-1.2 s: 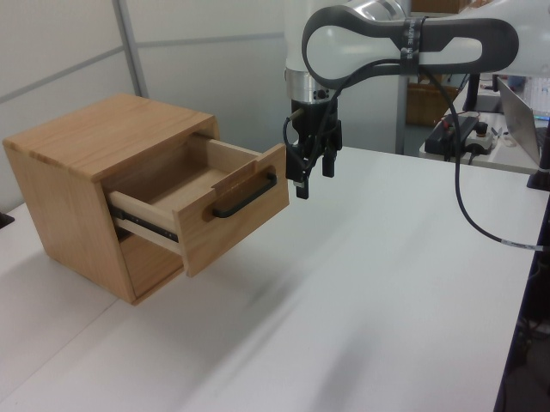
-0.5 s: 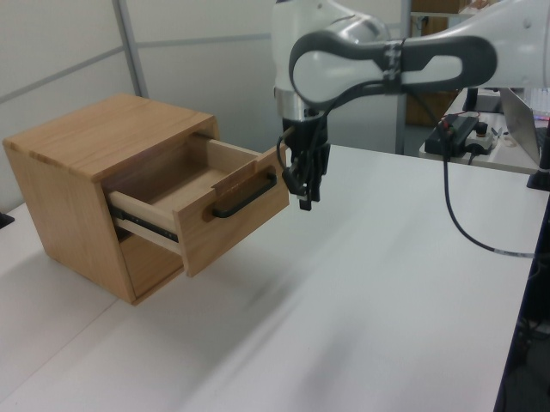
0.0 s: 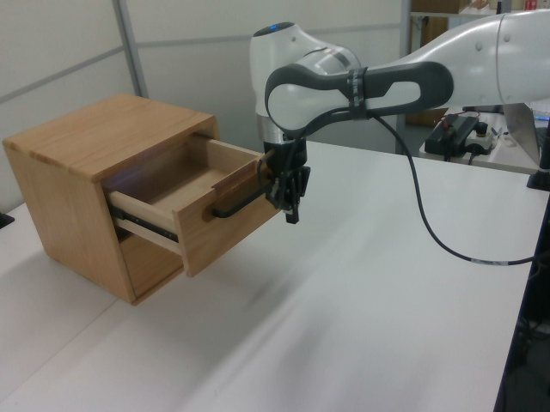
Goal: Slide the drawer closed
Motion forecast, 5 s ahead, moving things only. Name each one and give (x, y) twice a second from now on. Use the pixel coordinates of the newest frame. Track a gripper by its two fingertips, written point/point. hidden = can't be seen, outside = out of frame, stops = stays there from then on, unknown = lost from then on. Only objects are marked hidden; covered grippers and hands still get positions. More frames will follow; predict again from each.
wooden drawer with black handle: (201, 197) (201, 197) (181, 190) (159, 180) (146, 175) stops
black robot gripper: (291, 222)/(295, 220) (272, 224)/(275, 221) (242, 215)/(245, 213) (209, 185)/(212, 183) (192, 172)/(195, 169) (198, 176)/(202, 173) (230, 185)/(233, 183) (276, 186)/(280, 184) (307, 188)/(313, 183) (309, 191)/(325, 179) (305, 193)/(329, 172)

